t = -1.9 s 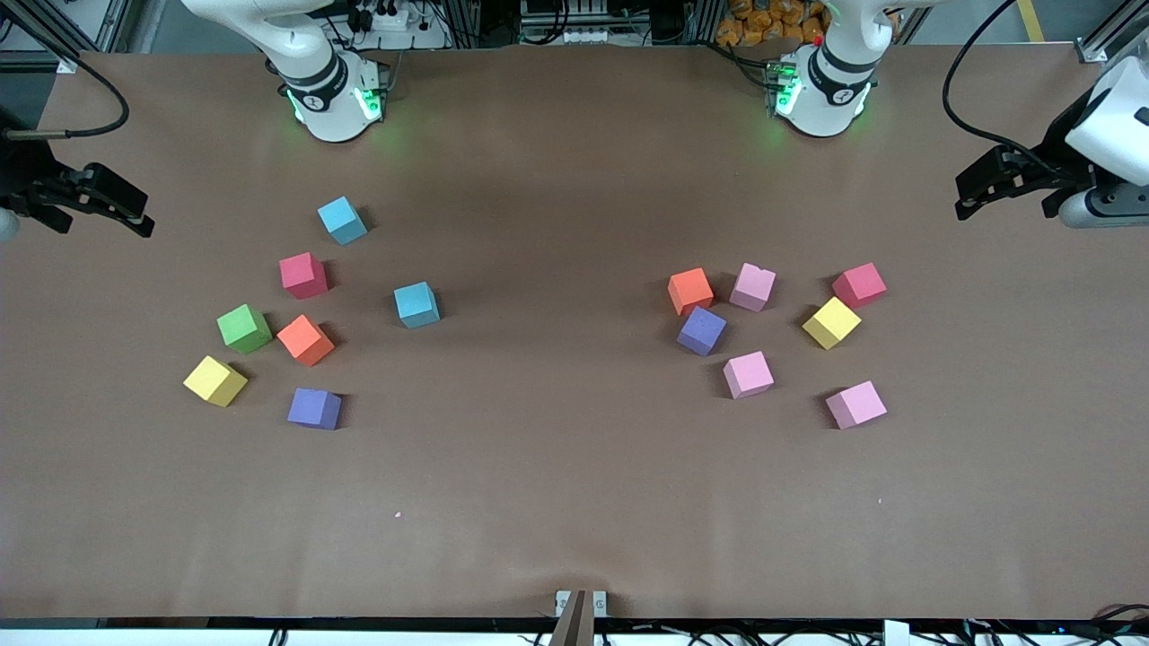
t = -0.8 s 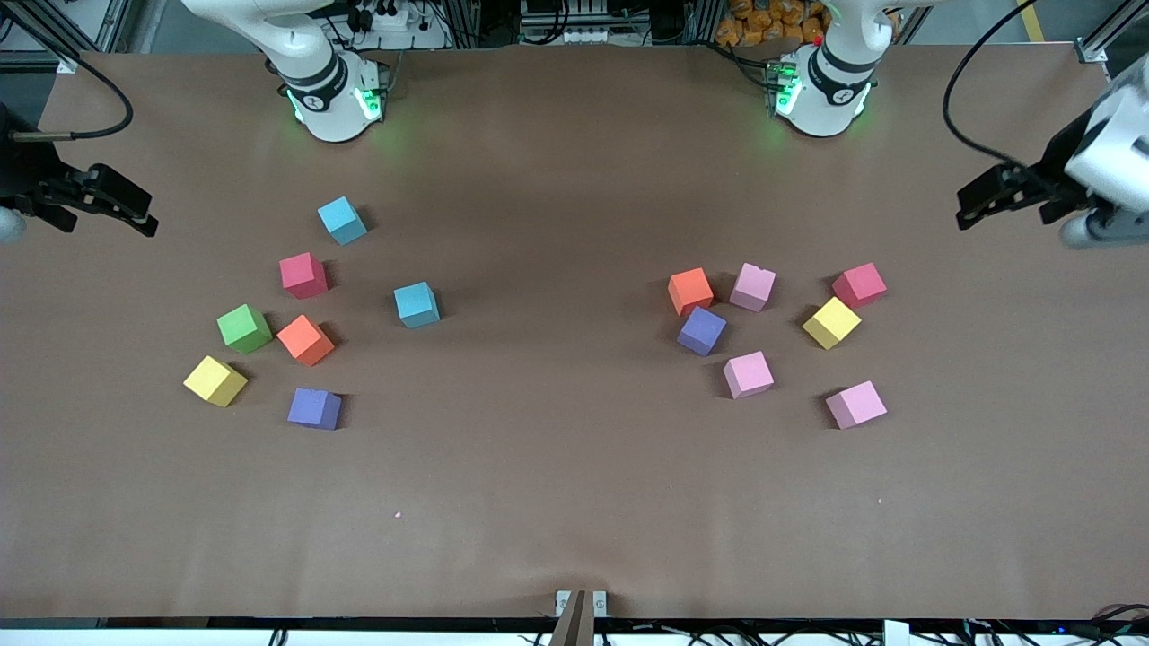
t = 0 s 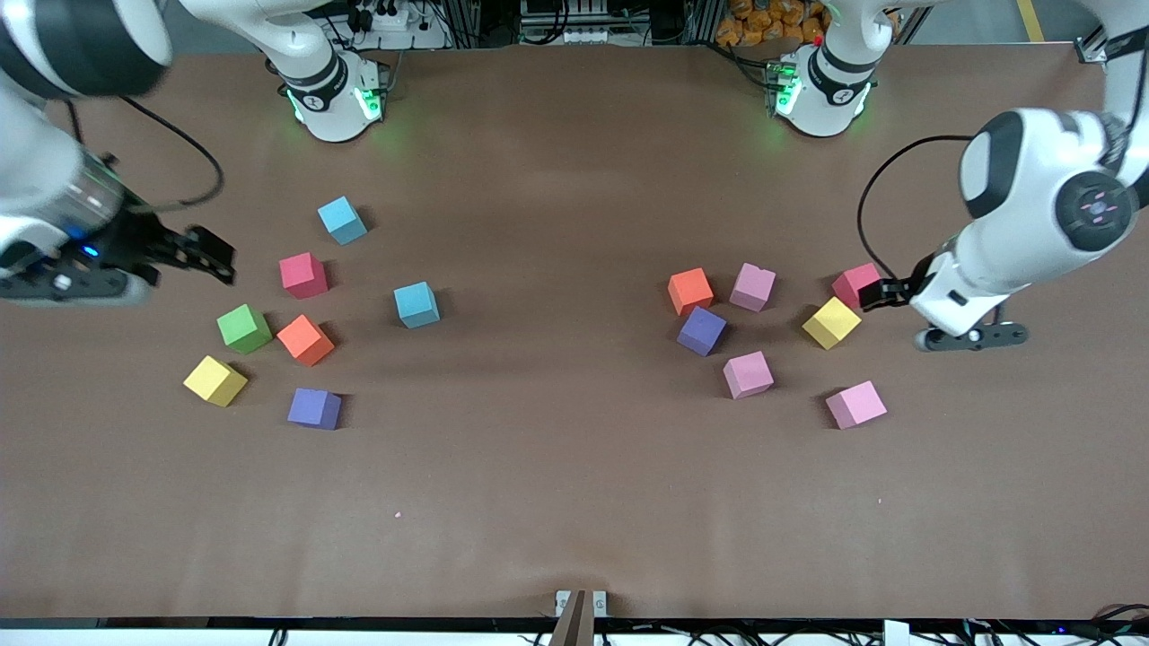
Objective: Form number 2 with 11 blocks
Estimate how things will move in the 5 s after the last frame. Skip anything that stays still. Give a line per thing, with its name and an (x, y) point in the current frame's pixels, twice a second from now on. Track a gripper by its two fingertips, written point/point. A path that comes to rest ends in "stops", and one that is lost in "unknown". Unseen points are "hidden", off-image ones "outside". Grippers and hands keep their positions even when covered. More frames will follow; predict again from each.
yellow block: (831, 323) (831, 323) (831, 323) (831, 323) (831, 323) (831, 323) (831, 323) (822, 318) (799, 307) hidden hidden
robot's left gripper: (868, 307)/(925, 302) (840, 310)/(893, 305) (836, 335)/(877, 312) (823, 344)/(859, 316) (823, 342)/(859, 314) (820, 343)/(855, 315) (816, 340)/(851, 312) (818, 331)/(842, 314) (802, 325)/(826, 307) (706, 291)/(734, 279) (599, 227)/(627, 220)
robot's right gripper: (157, 278)/(227, 277) (220, 333)/(283, 326) (254, 351)/(310, 336) (243, 372)/(294, 351) (278, 367)/(322, 341) (286, 367)/(326, 337) (284, 362)/(322, 331) (281, 360)/(319, 329) (282, 363)/(319, 333) (287, 362)/(319, 336) (291, 360)/(315, 341)

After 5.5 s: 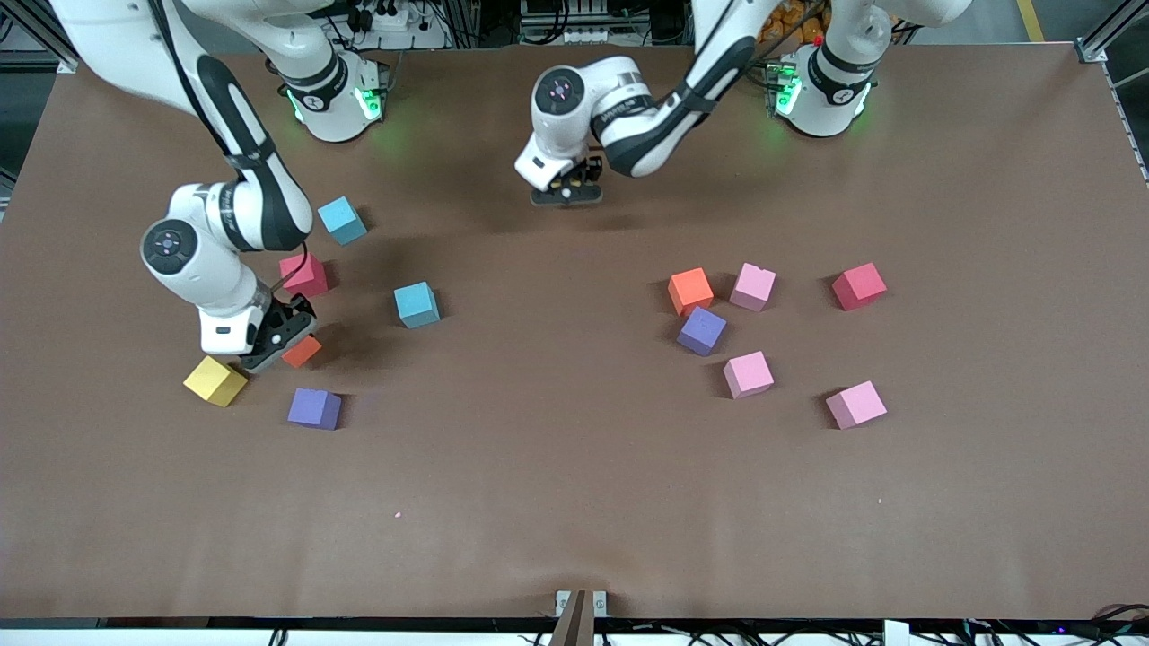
orange block: (296, 343) (307, 336) (318, 330) (328, 323) (367, 310) (430, 277) (478, 238) (500, 213) (512, 191) (517, 182) (520, 177)
robot's left gripper: (551, 187)/(577, 185) (547, 171)/(573, 171) (550, 177)/(577, 177) (532, 190)/(575, 187) (580, 270)/(626, 253) (655, 313)/(697, 289) (668, 307)/(708, 285) (674, 308)/(715, 285) (677, 303)/(717, 281) (670, 298)/(709, 278) (671, 295)/(700, 280)
robot's right gripper: (283, 356)/(307, 337) (286, 341)/(310, 320) (306, 337)/(329, 314) (316, 336)/(336, 311) (358, 327)/(373, 300) (428, 294)/(434, 267) (482, 248)/(483, 222) (510, 220)/(510, 194) (515, 203)/(514, 176) (516, 189)/(516, 163) (520, 184)/(521, 158)

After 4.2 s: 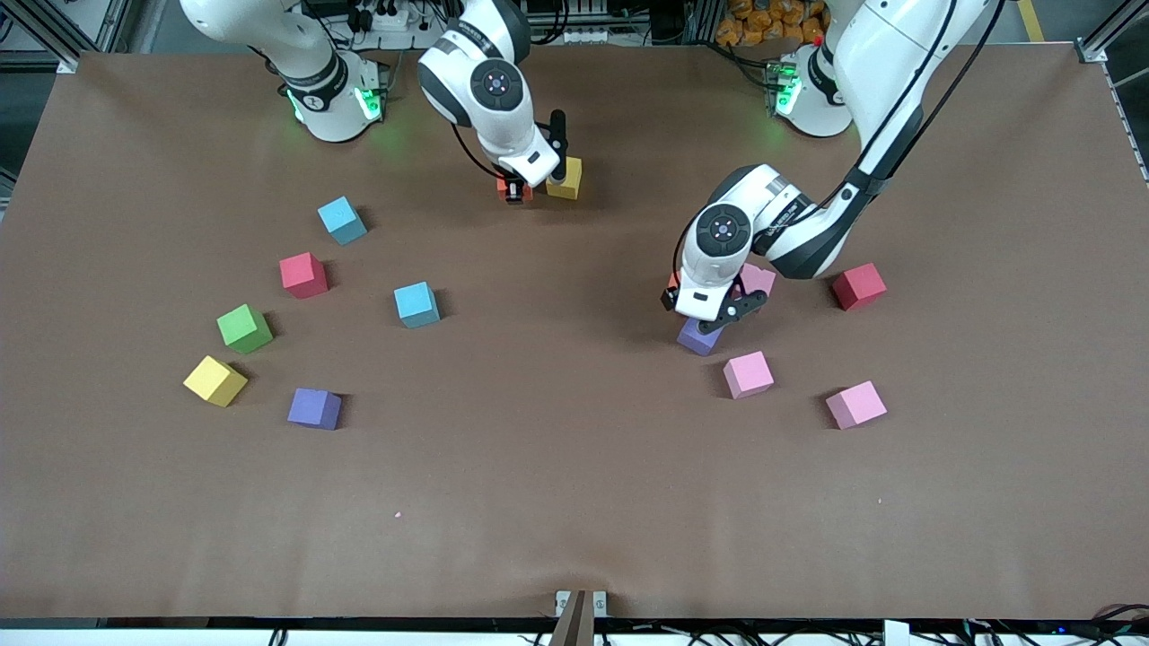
robot's right gripper: (517, 196)/(517, 170) (518, 187)/(517, 161) (521, 183)/(523, 157) (523, 185)/(525, 159) (528, 192)/(530, 167) (525, 192)/(527, 167) (528, 195)/(530, 171) (529, 194)/(531, 169) (535, 190)/(538, 166) stops

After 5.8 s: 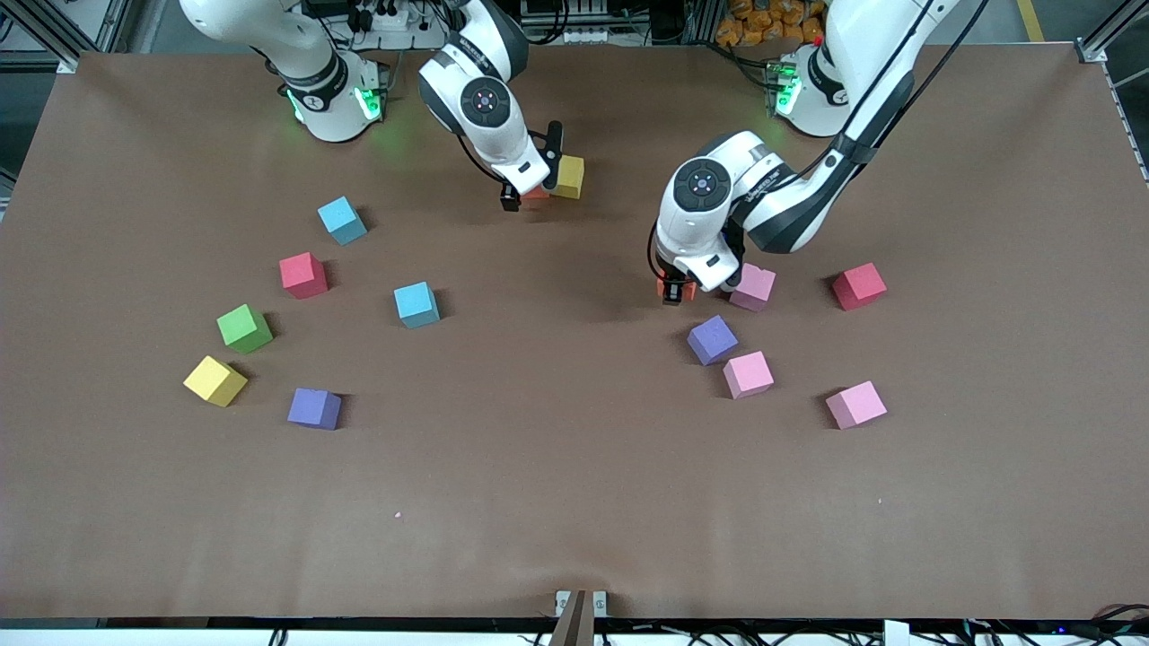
orange block: (677, 284) (699, 276) (654, 232) (613, 194) (606, 189) (602, 187) (598, 189) stops
robot's left gripper: (668, 296)/(670, 268) (689, 289)/(686, 260) (650, 244)/(650, 216) (604, 204)/(604, 177) (596, 199)/(595, 172) (594, 197)/(594, 171) (590, 203)/(589, 177) (584, 201)/(584, 175) (582, 201)/(581, 175) (584, 206)/(583, 165) (590, 211)/(588, 170)
robot's right gripper: (517, 202)/(521, 160) (499, 191)/(504, 146) (412, 249)/(429, 201) (282, 325)/(323, 285) (272, 370)/(310, 327) (296, 405)/(323, 359) (292, 419)/(316, 373) (295, 424)/(317, 378) (295, 427)/(318, 382) (298, 431)/(319, 386) (315, 428)/(331, 383)

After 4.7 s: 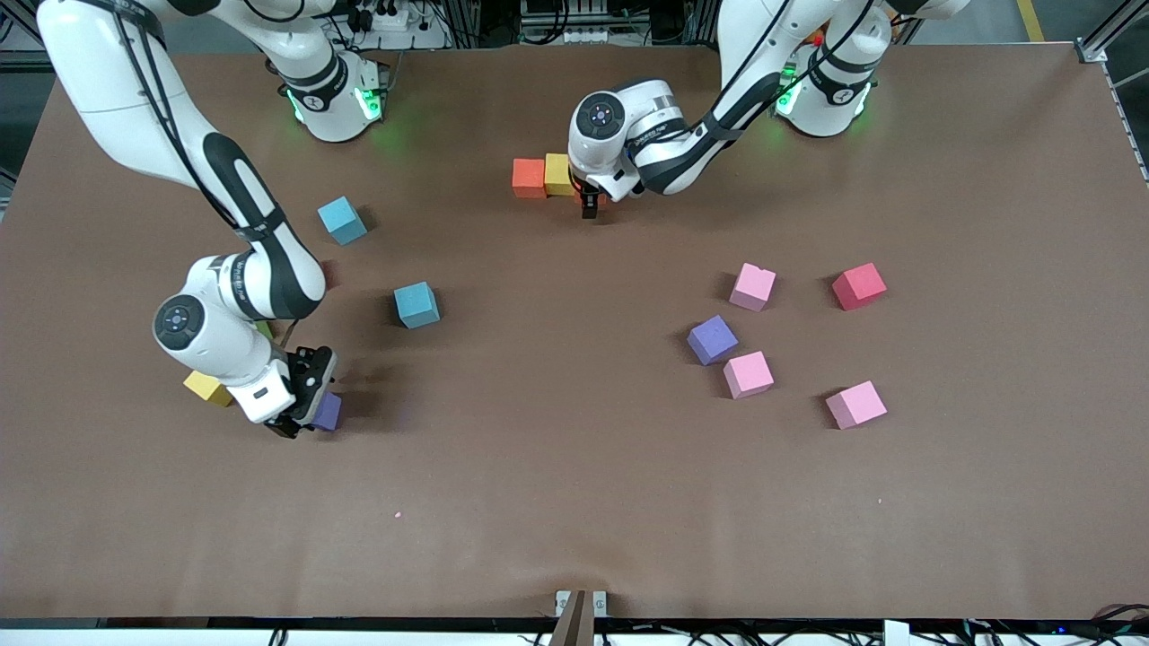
purple block: (316, 409) (318, 407) (313, 401) (314, 391) (368, 348) (454, 292) (513, 245) (576, 229) (587, 225) stops
robot's left gripper: (586, 209)/(584, 168) (592, 212)/(590, 171) (590, 207)/(588, 165) (594, 208)/(591, 164) (643, 266)/(642, 220) (703, 326)/(713, 279) (755, 385)/(760, 336) (776, 418)/(763, 369) (767, 406)/(754, 359) (765, 390)/(753, 343) (772, 386)/(760, 339)
robot's right gripper: (308, 428)/(327, 383) (315, 428)/(329, 386) (314, 431)/(324, 402) (308, 412)/(320, 382) (361, 366)/(381, 340) (436, 307)/(464, 291) (502, 250)/(532, 245) (565, 233)/(593, 233) (582, 221)/(609, 220) (576, 221)/(603, 222) (573, 221)/(600, 222)

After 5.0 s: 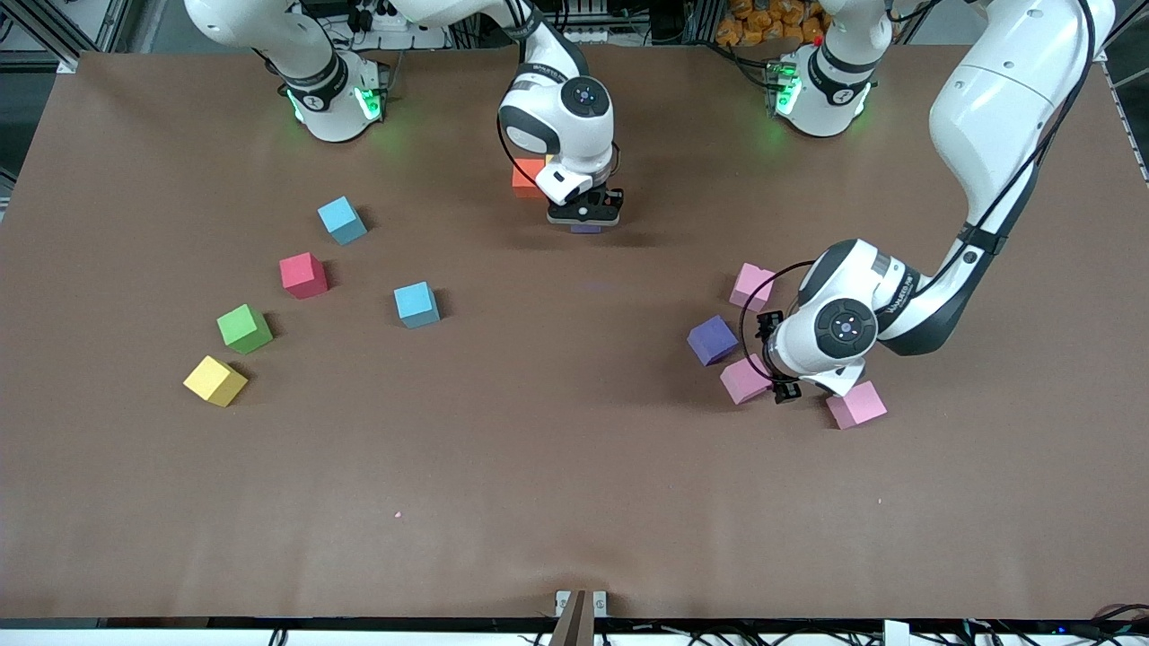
pink block: (747, 379) (746, 379) (746, 379) (745, 379) (746, 383) (741, 390) (697, 378) (629, 342) (610, 314) (600, 288) (591, 261)
robot's left gripper: (772, 386)/(760, 339) (765, 392)/(749, 346) (761, 398)/(743, 352) (759, 398)/(740, 353) (755, 396)/(742, 368) (752, 406)/(742, 377) (698, 398)/(700, 368) (620, 355)/(639, 333) (578, 300)/(605, 291) (569, 268)/(597, 264) (573, 260)/(601, 258)
robot's right gripper: (573, 221)/(600, 222) (574, 220)/(600, 221) (574, 219)/(600, 220) (573, 219)/(604, 220) (572, 219)/(605, 221) (561, 224)/(605, 223) (536, 223)/(584, 225) (449, 238)/(505, 238) (319, 306)/(377, 295) (239, 337)/(291, 309) (233, 331)/(277, 303)

